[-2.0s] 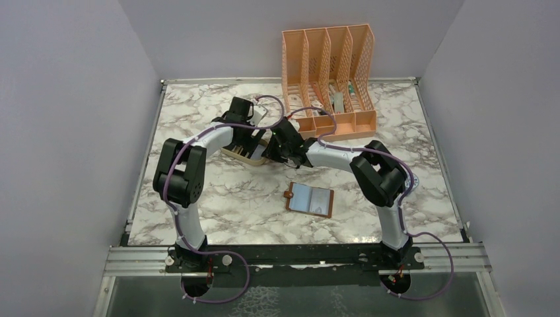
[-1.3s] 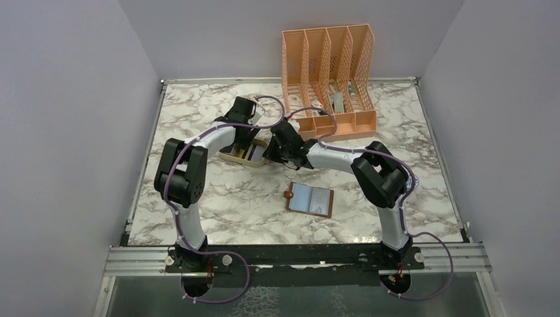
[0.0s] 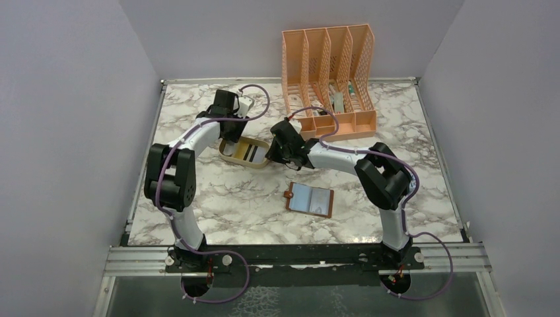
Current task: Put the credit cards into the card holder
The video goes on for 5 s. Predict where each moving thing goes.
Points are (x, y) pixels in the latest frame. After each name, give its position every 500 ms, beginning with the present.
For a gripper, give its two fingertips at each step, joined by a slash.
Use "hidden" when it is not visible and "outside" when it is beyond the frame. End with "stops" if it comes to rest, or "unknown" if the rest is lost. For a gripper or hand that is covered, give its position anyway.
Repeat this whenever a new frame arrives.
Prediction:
robot's left gripper: (230, 134)/(237, 138) (224, 135)/(235, 140) (222, 136)/(234, 141) (224, 137)/(235, 141) (224, 135)/(237, 141) (221, 126)/(235, 131) (213, 118)/(222, 120) (213, 133)/(218, 133) (219, 133)/(223, 133) (221, 136)/(222, 136) (221, 126)/(221, 126)

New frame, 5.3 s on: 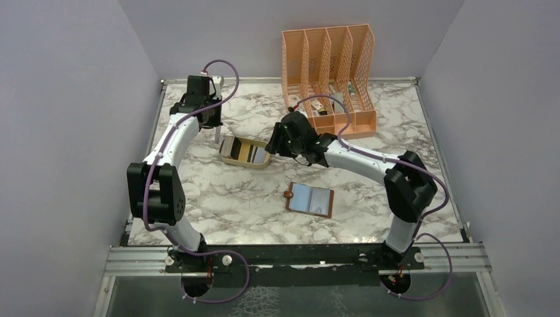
silver credit card: (217, 134) (239, 149) (261, 164) (279, 176) (281, 177) (287, 176) (307, 183) (316, 197) (317, 203) stops
robot's left gripper: (218, 121)/(218, 121) (244, 127)/(244, 127) (268, 151)/(268, 151) (279, 161)/(279, 161) (280, 160)/(280, 160) (276, 162)/(281, 161) (284, 179)/(286, 179) (292, 197)/(293, 197) (286, 203)/(287, 204) stops
robot's right gripper: (267, 149)/(277, 151) (275, 161)/(284, 160) (280, 163)/(287, 162) (283, 168)/(289, 168) (285, 168)/(292, 168) (294, 170)/(295, 170) (313, 177)/(313, 177) (318, 186)/(319, 186) (321, 195)/(321, 195) stops

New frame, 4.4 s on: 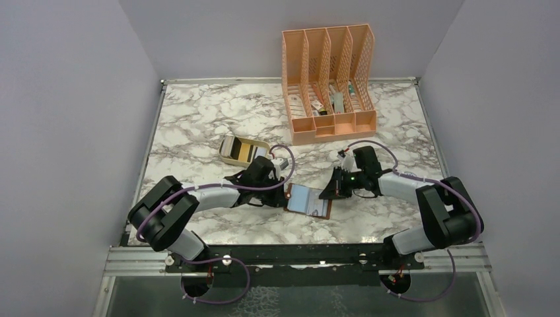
silver credit card: (317, 204) (315, 203) (314, 202) (312, 202) (310, 201) (309, 200) (309, 200) (306, 200) stops
robot's right gripper: (319, 197)/(320, 197) (318, 196)/(319, 197) (316, 195)/(317, 195) (315, 195)/(316, 196) (314, 194)/(314, 194) (313, 191)/(313, 191) (313, 192)/(313, 192) (309, 193)/(310, 193) (308, 192)/(309, 192) (307, 190)/(308, 191) (308, 183)/(314, 185)

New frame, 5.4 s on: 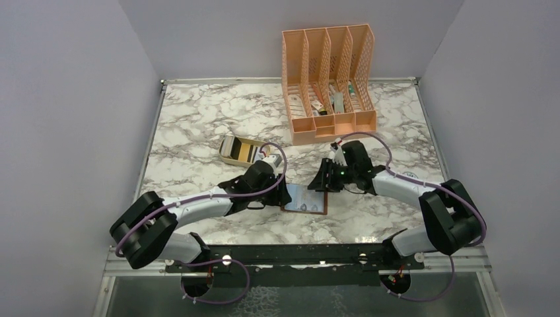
robot's left gripper: (281, 198)/(291, 199) (284, 199)/(289, 199) (286, 203)/(290, 203) (287, 203)/(291, 203) (287, 204)/(291, 204) (288, 204)/(291, 204) (280, 194)/(293, 196) (252, 139)/(267, 142) (228, 136)/(241, 140) (228, 143)/(238, 147) (229, 143)/(233, 145)
robot's right gripper: (309, 188)/(315, 189) (305, 194)/(312, 196) (300, 193)/(306, 195) (303, 191)/(310, 194) (298, 196)/(305, 198) (296, 196)/(302, 197) (302, 193)/(308, 194) (310, 188)/(316, 187) stops

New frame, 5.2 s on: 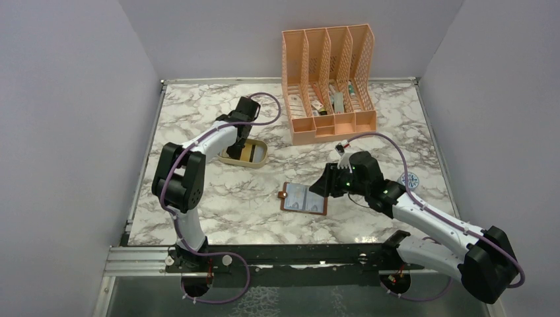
black credit card: (234, 151) (232, 148) (258, 150) (284, 172) (300, 193) (300, 197) (299, 197) (301, 198) (304, 200) stops
robot's left gripper: (230, 142)/(231, 142) (235, 136)/(235, 136) (259, 144)/(259, 144) (282, 165)/(282, 165) (297, 187)/(297, 187) (298, 191)/(298, 191) (296, 191)/(296, 191) (298, 193)/(298, 193) (300, 196)/(300, 196) stops
robot's right gripper: (310, 188)/(317, 188) (310, 189)/(317, 188) (316, 196)/(323, 196) (320, 196)/(326, 196) (320, 196)/(326, 197) (320, 197)/(325, 197) (320, 198)/(326, 199) (320, 199)/(326, 200) (320, 201)/(325, 202) (320, 201)/(325, 202) (320, 206)/(325, 207)

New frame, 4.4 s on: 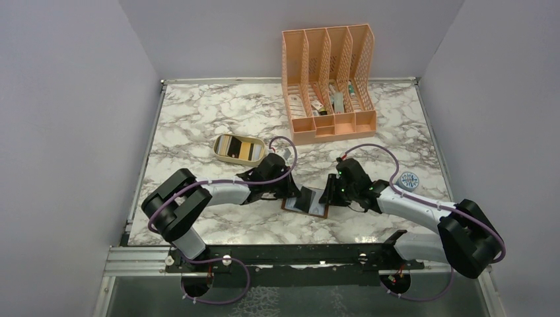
robot's left gripper: (300, 193)/(300, 193) (303, 195)/(303, 195) (305, 196)/(306, 196) (304, 195)/(309, 195) (308, 196)/(313, 196) (305, 192)/(314, 193) (304, 194)/(313, 195) (308, 196)/(313, 196) (306, 196)/(315, 197) (284, 188)/(298, 191) (275, 189)/(291, 194)

